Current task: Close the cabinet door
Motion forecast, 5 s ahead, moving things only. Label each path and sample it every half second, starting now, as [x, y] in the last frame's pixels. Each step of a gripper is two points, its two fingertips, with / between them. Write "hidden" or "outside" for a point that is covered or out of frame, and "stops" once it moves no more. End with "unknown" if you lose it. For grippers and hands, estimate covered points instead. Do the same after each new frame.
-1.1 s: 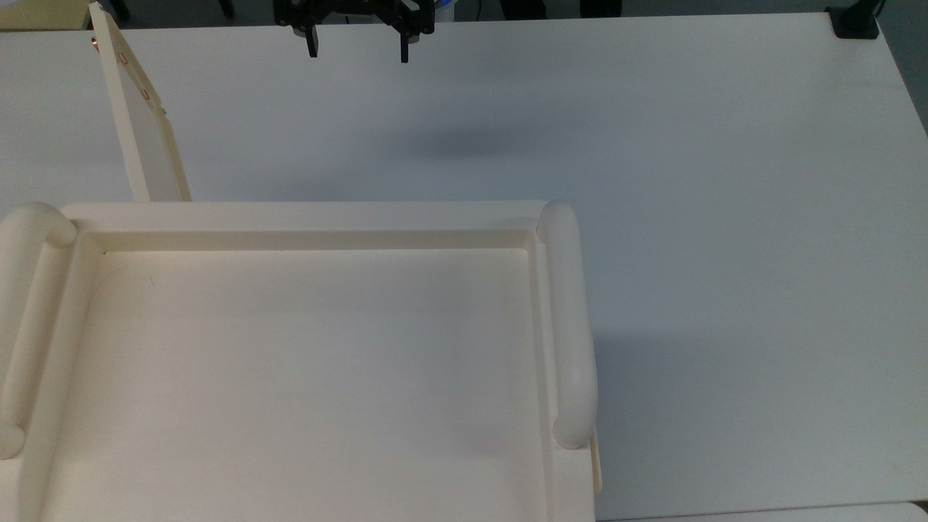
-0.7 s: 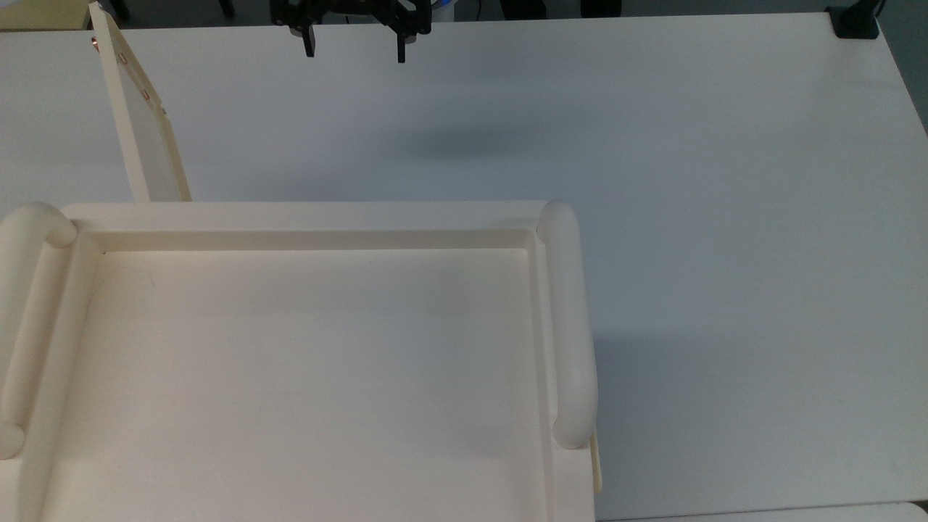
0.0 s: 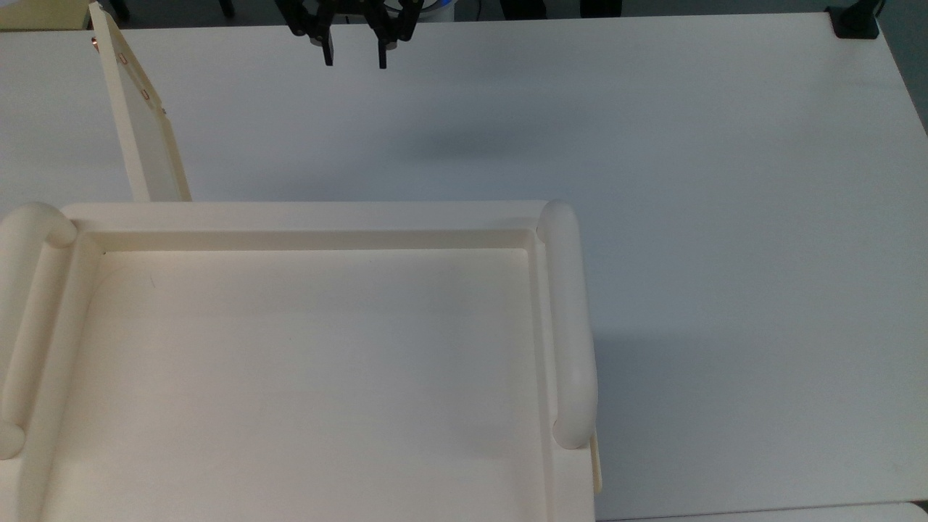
cream cabinet door: [152, 157] [152, 157] [152, 157] [152, 157] [152, 157] [152, 157] [192, 160] [280, 168] hidden hidden hidden
gripper: [331, 59]/[384, 61] [353, 63]/[354, 63] [310, 43]/[310, 43] [195, 2]/[196, 2] [65, 11]/[66, 12] [50, 45]/[51, 45] [140, 77]/[141, 77] [226, 105]/[227, 105] [311, 209]/[312, 209] [309, 219]/[310, 219] [322, 191]/[325, 191]

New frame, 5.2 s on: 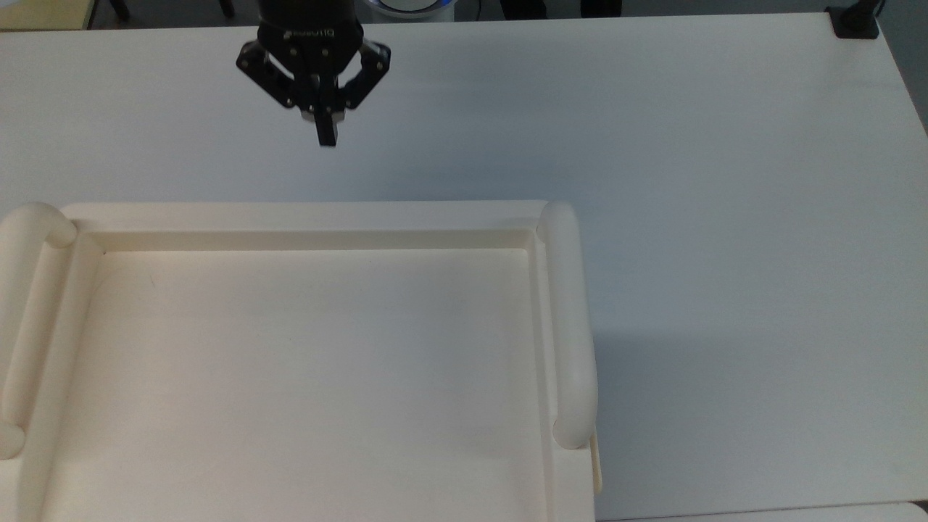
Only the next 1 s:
gripper: [327, 146]/[330, 146] [345, 78]/[351, 78] [320, 65]/[366, 65]

